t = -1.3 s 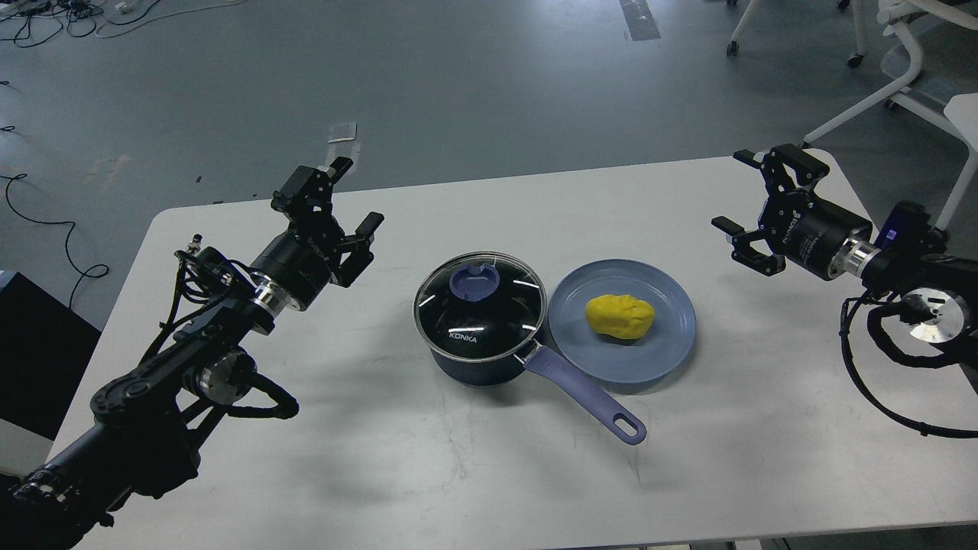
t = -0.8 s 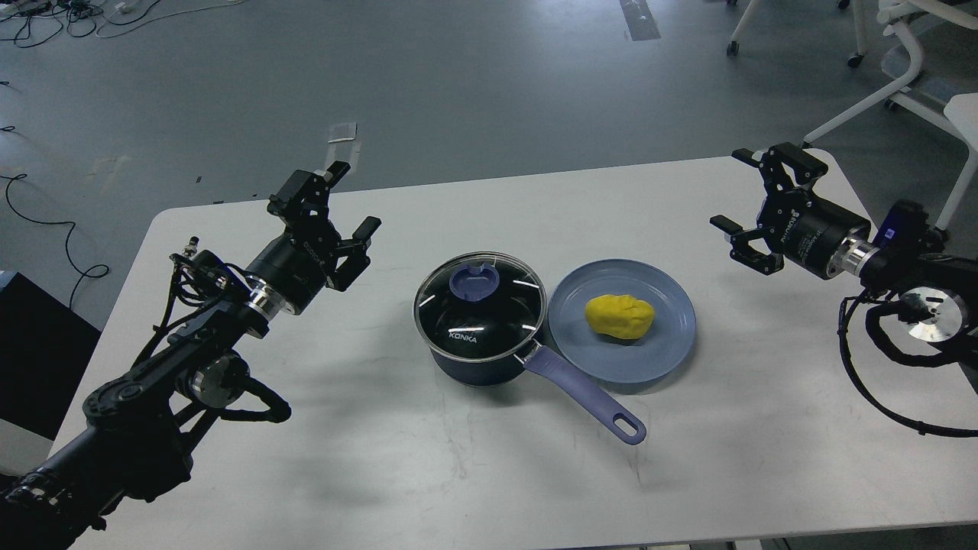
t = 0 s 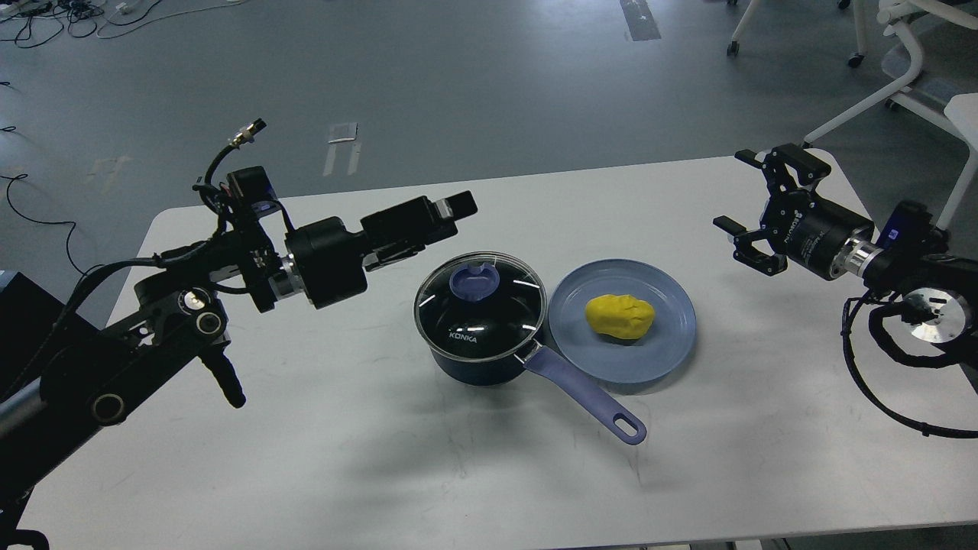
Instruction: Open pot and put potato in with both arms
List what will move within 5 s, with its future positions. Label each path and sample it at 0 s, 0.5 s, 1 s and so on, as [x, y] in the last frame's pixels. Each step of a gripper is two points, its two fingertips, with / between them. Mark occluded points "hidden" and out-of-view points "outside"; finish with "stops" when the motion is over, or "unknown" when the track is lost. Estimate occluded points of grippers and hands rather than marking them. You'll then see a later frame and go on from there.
glass lid with blue knob: [480, 306] [480, 306] [480, 306] [465, 291] [438, 263] [359, 292] [312, 351] [310, 368] stops
robot's left gripper: [487, 212]/[468, 228] [523, 292]/[485, 256] [505, 301]/[467, 267] [508, 305]/[483, 282] [496, 271]/[475, 249] [360, 292]/[335, 272] [337, 343]/[309, 326] [332, 367]/[290, 344] [332, 259]/[295, 259] [307, 116]/[325, 170] [319, 108]/[345, 165]
robot's right gripper: [737, 157]/[714, 218] [736, 165]/[715, 226] [737, 164]/[716, 225] [739, 163]/[717, 224] [739, 163]/[718, 224] [739, 163]/[718, 224] [736, 169]/[716, 230] [738, 168]/[717, 229] [732, 162]/[710, 224] [641, 148]/[667, 186] [629, 310]/[664, 273]

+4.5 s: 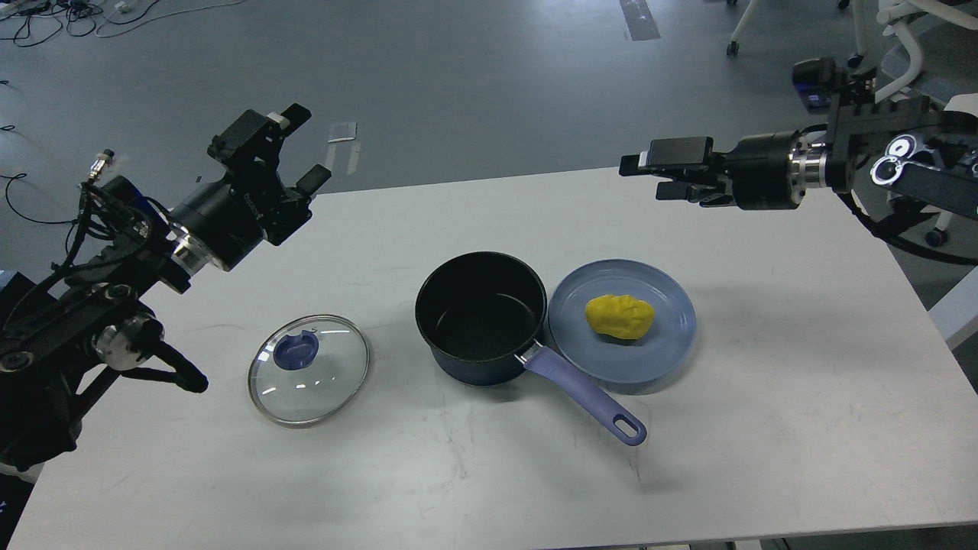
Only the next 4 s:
yellow potato: [619, 316] [619, 316] [619, 316] [619, 316] [568, 279] [498, 260] [495, 287] [492, 315] [486, 333]
robot's left gripper: [304, 110]/[326, 166] [322, 108]/[347, 165] [321, 101]/[347, 158] [321, 102]/[348, 159] [321, 101]/[348, 158] [318, 95]/[346, 153] [319, 95]/[347, 153] [319, 95]/[348, 153] [317, 107]/[352, 165]
robot's right gripper: [628, 161]/[659, 191] [627, 313]/[660, 273] [606, 341]/[628, 291] [605, 342]/[614, 316] [568, 265]/[576, 250] [463, 267]/[477, 256] [467, 305]/[501, 282] [485, 202]/[527, 192] [655, 63]/[658, 120]

